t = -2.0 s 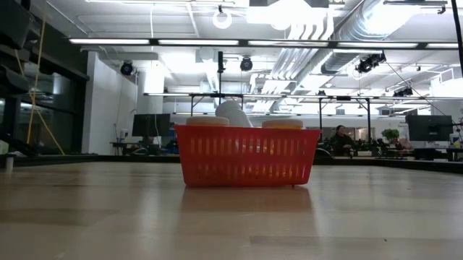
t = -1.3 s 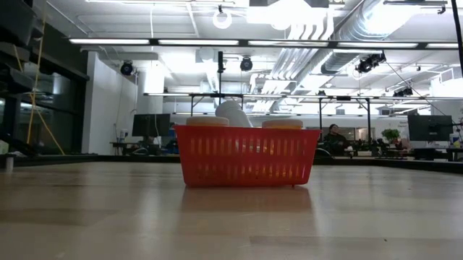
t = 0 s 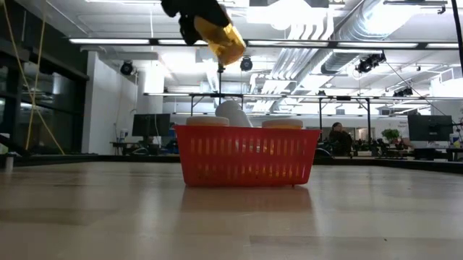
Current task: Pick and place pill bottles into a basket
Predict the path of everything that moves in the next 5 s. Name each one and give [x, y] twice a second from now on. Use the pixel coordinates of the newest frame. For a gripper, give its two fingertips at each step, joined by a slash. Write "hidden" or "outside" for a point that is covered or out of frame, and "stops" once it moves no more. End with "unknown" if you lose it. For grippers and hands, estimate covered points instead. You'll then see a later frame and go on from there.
amber pill bottle with white cap: [220, 35] [228, 70] [235, 90] [241, 97] [251, 92] [243, 109] [241, 113] stops
robot's left gripper: [228, 47]/[226, 26] [241, 76]/[238, 53] [252, 98]/[253, 80] [255, 97]/[258, 80] [262, 90]/[267, 71] [242, 110]/[243, 94] [244, 113]/[247, 99] [254, 94]/[258, 70] [252, 50]/[256, 16] outside outside

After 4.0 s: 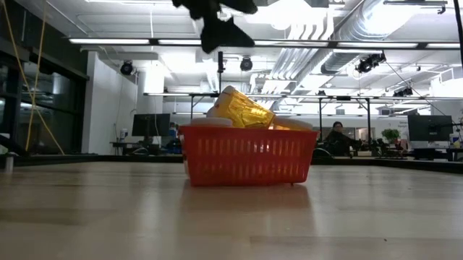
robot's left gripper: [252, 50]/[256, 16] outside outside outside outside outside outside outside outside outside [104, 9]/outside
robot's right gripper: outside outside outside outside outside outside outside outside/[373, 7] [375, 25]/[378, 42] [385, 31]/[385, 50] [385, 31]/[384, 50]

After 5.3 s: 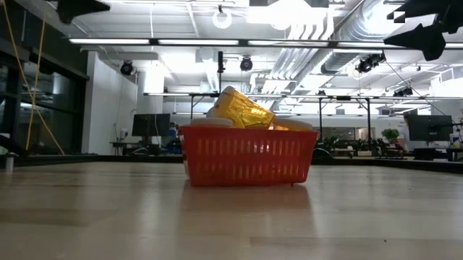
robot's left gripper: [109, 10]/outside [121, 12]/outside [110, 17]/outside [109, 18]/outside [121, 36]/[110, 17] [123, 42]/[111, 22] [125, 50]/[112, 31] [124, 71]/[112, 55] stops
robot's right gripper: [384, 20]/[382, 42] [385, 19]/[381, 38] [382, 9]/[376, 26] [360, 31]/[356, 47] [360, 39]/[355, 55] [358, 48]/[355, 61] [359, 59]/[356, 73] [361, 73]/[358, 84] stops

